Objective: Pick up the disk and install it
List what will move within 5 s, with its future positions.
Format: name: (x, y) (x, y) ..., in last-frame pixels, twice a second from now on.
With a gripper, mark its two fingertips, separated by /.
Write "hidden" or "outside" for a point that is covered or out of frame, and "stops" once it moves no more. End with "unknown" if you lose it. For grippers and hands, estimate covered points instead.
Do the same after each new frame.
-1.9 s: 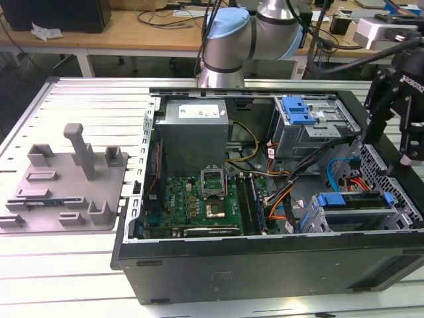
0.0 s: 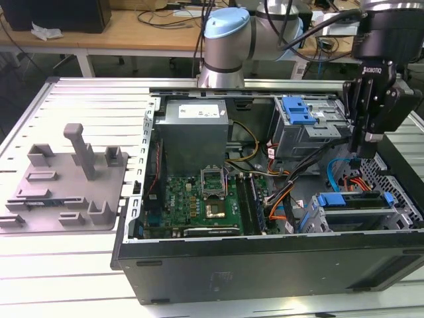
gripper: (359, 150)/(366, 155) (356, 153)/(363, 158) (355, 155)/(362, 159) (354, 156)/(361, 161) (354, 157)/(361, 162) (354, 158)/(361, 163) (352, 156)/(363, 164) (349, 153)/(367, 165) (349, 153)/(367, 165) (352, 157)/(362, 164) (353, 158)/(361, 164)

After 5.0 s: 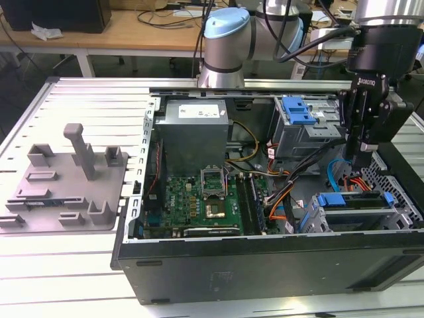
gripper: (353, 158)/(361, 164) (355, 155)/(363, 162) (355, 157)/(364, 163) (356, 159)/(364, 165) (356, 160)/(363, 165) (358, 162)/(360, 163) (359, 165)/(361, 167) (360, 170)/(362, 172) (360, 173)/(362, 175) stops

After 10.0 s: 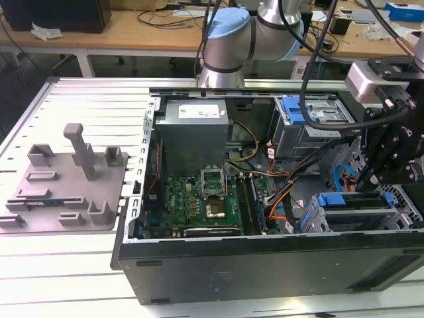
gripper: (365, 182)/(366, 185) (365, 183)/(367, 186) (364, 184)/(366, 187) (364, 184)/(366, 188) (364, 185)/(365, 189) (363, 186)/(365, 189) (363, 187)/(364, 190) (362, 188)/(364, 191) (362, 189)/(363, 192) (361, 189)/(363, 193) (363, 179)/(369, 190)

